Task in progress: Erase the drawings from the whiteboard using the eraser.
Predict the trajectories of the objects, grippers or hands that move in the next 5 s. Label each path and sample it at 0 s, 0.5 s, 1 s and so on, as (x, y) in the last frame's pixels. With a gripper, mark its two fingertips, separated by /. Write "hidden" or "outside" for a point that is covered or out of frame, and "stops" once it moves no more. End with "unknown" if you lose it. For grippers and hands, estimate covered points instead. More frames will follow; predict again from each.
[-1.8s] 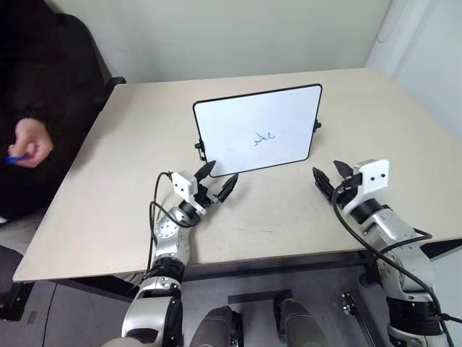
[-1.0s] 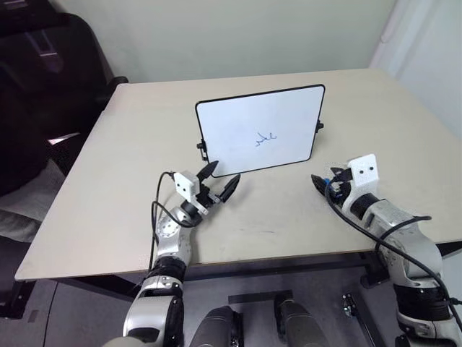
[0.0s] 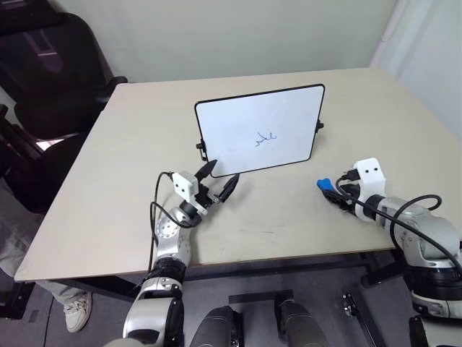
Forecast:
blue eraser: (331, 189) (332, 188) (292, 154) (268, 137) (266, 139) (261, 127) (254, 141) (254, 151) (255, 148) (256, 142) (256, 138)
left gripper: (217, 160)/(240, 173) (214, 160)/(237, 173) (214, 160)/(236, 173) (212, 160)/(235, 173) (208, 160)/(231, 173) (205, 161)/(228, 174) stops
right gripper: (321, 189)/(336, 183) (320, 181)/(334, 181) (283, 151)/(296, 149) (262, 137)/(274, 132) (261, 140)/(272, 132) (257, 129)/(267, 121) (249, 143)/(259, 135) (250, 153)/(260, 145) (250, 150)/(260, 142) (250, 144)/(258, 136) (250, 140)/(257, 132)

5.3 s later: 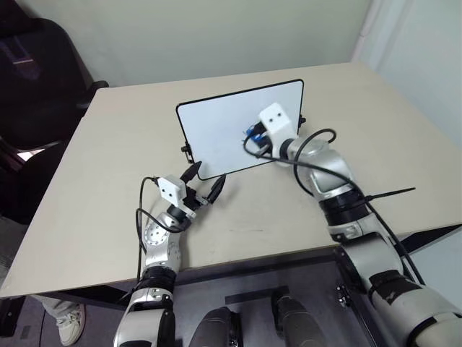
blue eraser: (255, 137) (248, 111) (250, 142) (254, 143) (252, 138) (253, 156) (255, 135) (244, 140) (240, 146) (268, 137) (306, 159)
right gripper: (249, 139)/(256, 131) (243, 114)/(251, 105) (245, 146)/(253, 137) (250, 147)/(258, 137) (248, 142)/(256, 132) (249, 160)/(257, 150) (250, 139)/(258, 130) (240, 143)/(247, 134) (235, 151)/(243, 141) (264, 142)/(272, 132) (302, 165)/(310, 155)

